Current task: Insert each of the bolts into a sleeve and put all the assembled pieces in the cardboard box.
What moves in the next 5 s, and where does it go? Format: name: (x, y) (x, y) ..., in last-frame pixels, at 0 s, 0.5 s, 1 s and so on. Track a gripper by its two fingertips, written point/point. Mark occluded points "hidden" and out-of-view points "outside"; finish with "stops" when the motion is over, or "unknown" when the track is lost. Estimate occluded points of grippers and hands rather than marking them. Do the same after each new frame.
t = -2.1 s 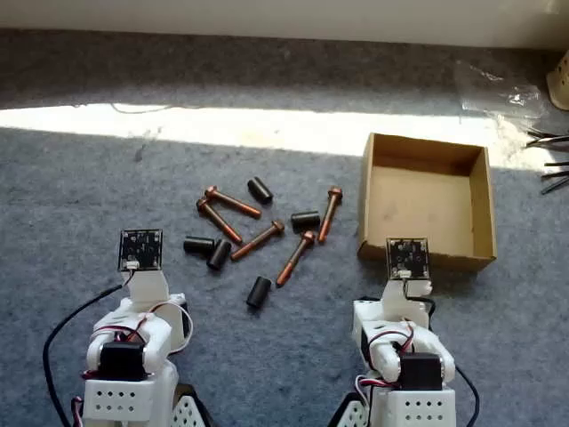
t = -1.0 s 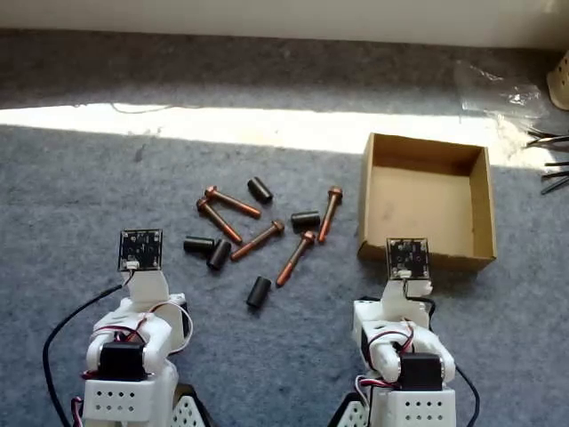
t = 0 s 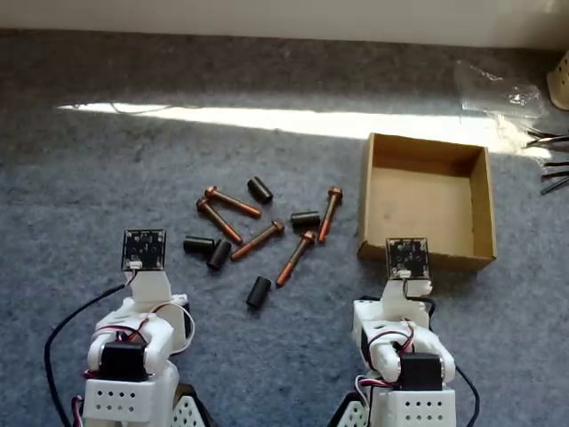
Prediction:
clear plastic bag: (500, 93) (500, 90) (485, 73) stops
left gripper: (164, 303)/(156, 303) (164, 304)/(157, 303) (163, 305)/(156, 302) (148, 290)/(140, 290) (125, 259)/(118, 259) (129, 243)/(122, 242) (173, 242)/(166, 239) (178, 236)/(171, 234) (158, 234)/(151, 232) stops
right gripper: (384, 308)/(391, 308) (382, 309)/(389, 307) (382, 310)/(389, 306) (394, 304)/(401, 302) (418, 281)/(425, 280) (417, 267)/(424, 266) (377, 258)/(384, 255) (354, 258)/(361, 254) (332, 242)/(338, 237) (320, 222)/(324, 213) (313, 220)/(316, 202)

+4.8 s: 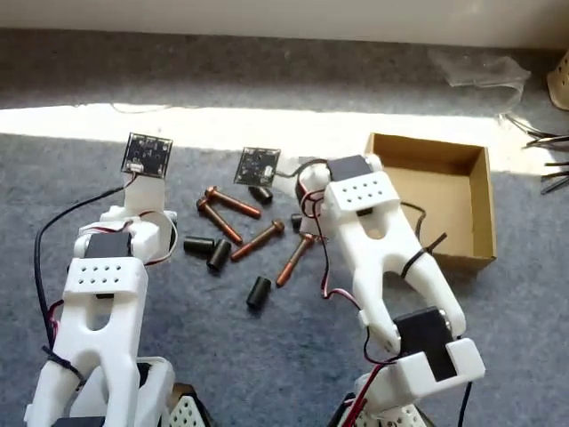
left gripper: (157, 234)/(150, 232) (158, 237)/(151, 235) (158, 237)/(151, 235) (158, 237)/(151, 235) (157, 235)/(150, 233) (159, 238)/(152, 237) (153, 237)/(146, 235) (149, 242)/(142, 241) stops
right gripper: (317, 222)/(318, 208) (309, 218)/(312, 192) (308, 221)/(310, 194) (307, 224)/(309, 197) (307, 226)/(309, 197) (307, 234)/(307, 205) (308, 237)/(309, 207) (308, 237)/(309, 210) (301, 233)/(305, 211) (297, 229)/(303, 211) (300, 228)/(306, 212)

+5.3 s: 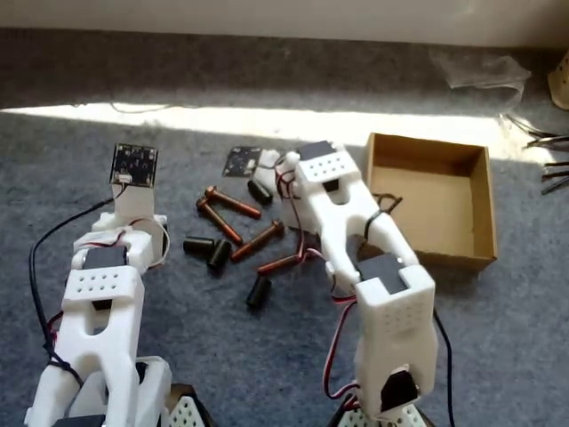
black cylindrical sleeve: hidden hidden hidden hidden hidden (294, 187) (301, 215) (314, 242) (328, 255) (339, 255) (338, 248)
left gripper: (149, 242)/(142, 241) (149, 242)/(142, 241) (150, 244)/(143, 243) (150, 243)/(143, 242) (150, 243)/(143, 242) (157, 242)/(150, 241) (175, 237)/(168, 235) (202, 230)/(193, 223) (233, 227)/(222, 214) (264, 239)/(250, 219) (270, 238)/(256, 217)
right gripper: (303, 229)/(309, 213) (305, 230)/(310, 214) (304, 222)/(310, 206) (305, 184)/(316, 173) (302, 179)/(314, 167) (293, 183)/(306, 170) (295, 219)/(310, 207) (305, 245)/(322, 234) (318, 256)/(336, 247) (328, 257)/(347, 250) (326, 250)/(347, 243)

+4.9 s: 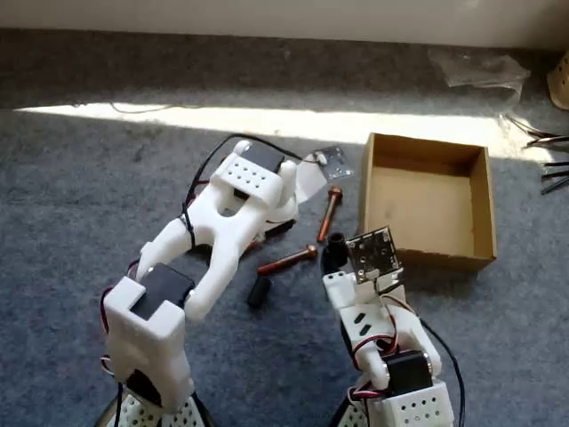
black cylindrical sleeve: (338, 248) (338, 248) (338, 248) (339, 248) (339, 248) (339, 248) (339, 248) (339, 248) (328, 240) (312, 234) (297, 234)
left gripper: (269, 239)/(255, 218) (273, 238)/(258, 217) (274, 241)/(259, 221) (274, 243)/(260, 224) (271, 242)/(258, 225) (270, 240)/(258, 226) (270, 237)/(261, 227) (269, 228)/(262, 219) (258, 200)/(250, 193) (237, 177)/(227, 171) (220, 165)/(208, 160)
right gripper: (326, 250)/(347, 243) (326, 250)/(347, 243) (326, 250)/(347, 243) (326, 250)/(347, 243) (326, 250)/(348, 243) (326, 250)/(348, 243) (326, 250)/(348, 243) (326, 250)/(348, 243) (316, 241)/(337, 233) (300, 234)/(320, 225) (284, 235)/(304, 224)

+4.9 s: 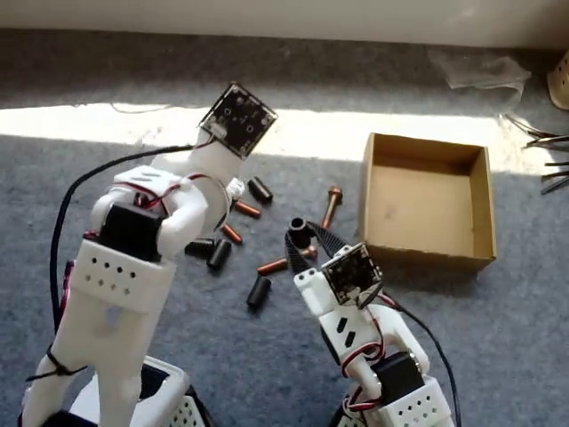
black cylindrical sleeve: (300, 233) (281, 238) (275, 238) (276, 238) (276, 238) (276, 238) stops
copper flange bolt: hidden (213, 167) (210, 168) (226, 175) (243, 187) (256, 199) (260, 200) (260, 204) (263, 212) (271, 223) (274, 227)
left gripper: (219, 167)/(208, 161) (224, 158)/(208, 156) (224, 152)/(203, 153) (241, 158)/(219, 160) (259, 171)/(236, 172) (272, 184)/(250, 184) (276, 187)/(253, 186) (275, 190)/(253, 189) (277, 199)/(256, 199) (283, 213)/(263, 212) (290, 219)/(266, 212)
right gripper: (288, 234)/(308, 223) (268, 238)/(289, 228) (263, 239)/(283, 228) (264, 238)/(284, 228) (264, 239)/(284, 227) (265, 239)/(284, 227) (265, 239)/(284, 227) (266, 240)/(284, 228) (267, 241)/(286, 229) stops

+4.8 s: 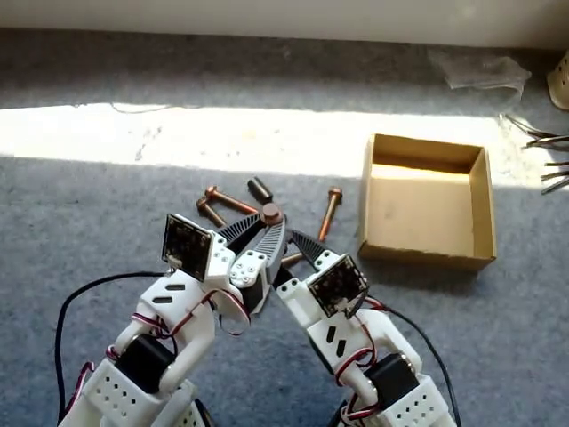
black cylindrical sleeve: (279, 241) (280, 241) (281, 241) (282, 240) (302, 242) (334, 244) (363, 239) (382, 213) (397, 191) hidden hidden
copper flange bolt: (273, 225) (277, 231) (280, 236) (282, 238) (302, 239) (334, 242) (363, 239) (382, 220) (398, 206) (398, 215) (397, 223)
left gripper: (284, 215)/(265, 213) (297, 224)/(267, 212) (310, 232)/(270, 211) (292, 205)/(246, 186) (250, 194)/(213, 183) (198, 201)/(179, 198) (167, 205)/(159, 206) stops
right gripper: (269, 242)/(290, 231) (269, 240)/(291, 229) (269, 239)/(291, 227) (270, 238)/(292, 226) (290, 239)/(312, 229) (323, 242)/(344, 235) (352, 238)/(373, 233) (374, 215)/(393, 212) (392, 198)/(410, 196) (389, 206)/(409, 204) (387, 214)/(408, 212)

